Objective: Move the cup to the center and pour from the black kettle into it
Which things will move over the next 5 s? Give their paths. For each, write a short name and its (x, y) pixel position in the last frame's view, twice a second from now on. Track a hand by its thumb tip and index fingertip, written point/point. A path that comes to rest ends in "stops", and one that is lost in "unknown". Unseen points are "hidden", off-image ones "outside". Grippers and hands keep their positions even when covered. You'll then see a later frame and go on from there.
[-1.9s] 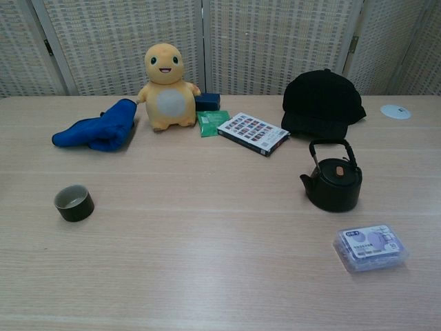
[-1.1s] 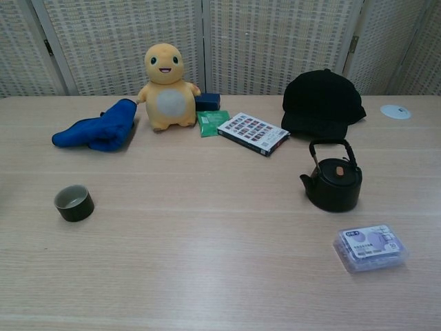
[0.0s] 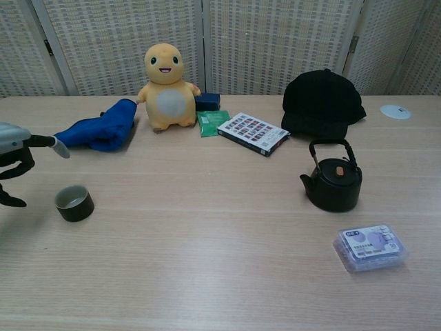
small dark cup: (74, 203) (74, 203) (76, 202) (76, 202) (83, 197) (124, 190) (165, 189) (188, 188) (209, 190) (219, 190) (221, 189)
left hand: (26, 205)/(68, 157) (52, 215)/(87, 174) (65, 212)/(92, 183) (68, 213)/(90, 189) (74, 208)/(97, 185) (115, 201)/(138, 178) (156, 199)/(179, 178) (179, 197)/(201, 177) (200, 199)/(222, 179) (209, 199)/(235, 176) (192, 173)/(220, 139)

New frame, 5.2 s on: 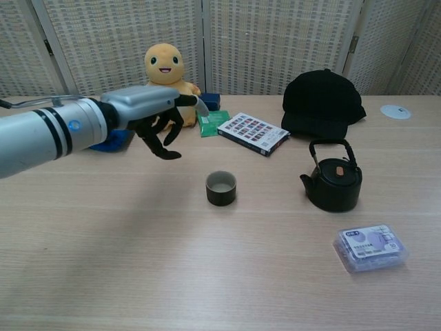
left hand: (181, 156)/(207, 115) (69, 137)/(91, 88) (18, 152)/(38, 99) (0, 163)/(21, 108) (0, 162)/(21, 107) (0, 162)/(21, 106) (1, 165)/(23, 110) (0, 165)/(19, 109) (0, 152)/(7, 97) (0, 153)/(3, 97) (0, 155)/(3, 99)
right hand: outside outside outside (411, 158)/(366, 104) (358, 152)/(322, 108) (335, 149)/(309, 117) (335, 159)/(311, 129) (331, 152)/(305, 119) (354, 170)/(316, 130) (378, 191)/(340, 152) (381, 199)/(347, 163)

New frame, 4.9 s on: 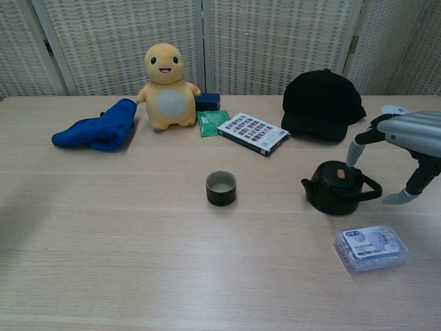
black kettle: (337, 188) (334, 185) (325, 177) (312, 169) (310, 168) (310, 168) (310, 168) (310, 168) (310, 168) (310, 170) (312, 174)
right hand: (384, 201)/(349, 165) (371, 194)/(339, 155) (364, 179)/(335, 143) (351, 170)/(323, 137) (350, 174)/(321, 140) (346, 184)/(318, 155) (338, 184)/(320, 161) (322, 181)/(334, 163) (319, 184)/(331, 166) (318, 194)/(330, 172) (323, 203)/(332, 178)

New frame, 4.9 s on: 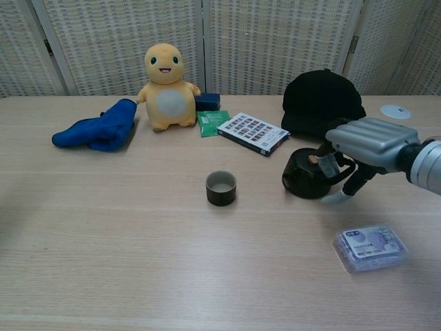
black kettle: (311, 173) (313, 176) (315, 178) (316, 178) (316, 180) (322, 184) (330, 176) (332, 173) (315, 165) (284, 159) (264, 147)
right hand: (322, 201)/(331, 177) (330, 212)/(334, 182) (345, 218)/(348, 196) (344, 216)/(356, 194) (326, 199)/(347, 172) (314, 186)/(346, 157) (311, 172)/(350, 146) (310, 154)/(350, 143) (293, 144)/(330, 134) (258, 144)/(291, 132) (234, 139)/(262, 125)

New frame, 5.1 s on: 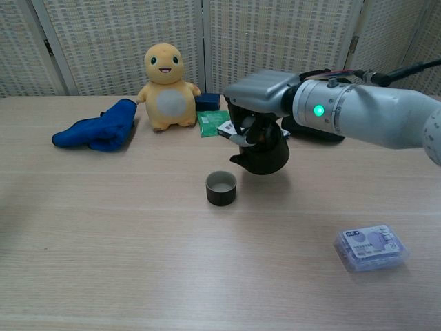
black kettle: (261, 144) (252, 143) (247, 143) (245, 144) (246, 143) (248, 143) (250, 142) (252, 141) (252, 141) (248, 146) (256, 137)
right hand: (230, 138)/(256, 123) (220, 141)/(244, 126) (214, 146)/(235, 130) (212, 149)/(232, 133) (213, 150)/(232, 134) (215, 151)/(234, 135) (217, 151)/(235, 135) (219, 152)/(238, 136) (219, 152)/(238, 136) (214, 153)/(234, 137) (218, 132)/(245, 118)

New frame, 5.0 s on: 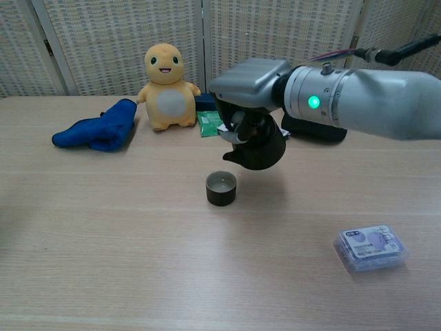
black kettle: (256, 137) (297, 138) (321, 160) (325, 166) (329, 173) (329, 179) (333, 181) stops
right hand: (218, 132)/(245, 118) (269, 125)/(302, 110) (299, 143)/(333, 132) (306, 160)/(339, 137) (311, 173)/(342, 145) (314, 182)/(345, 153) (318, 188)/(348, 157) (320, 190)/(349, 160) (328, 190)/(350, 162) (331, 188)/(347, 161) (337, 187)/(328, 166)

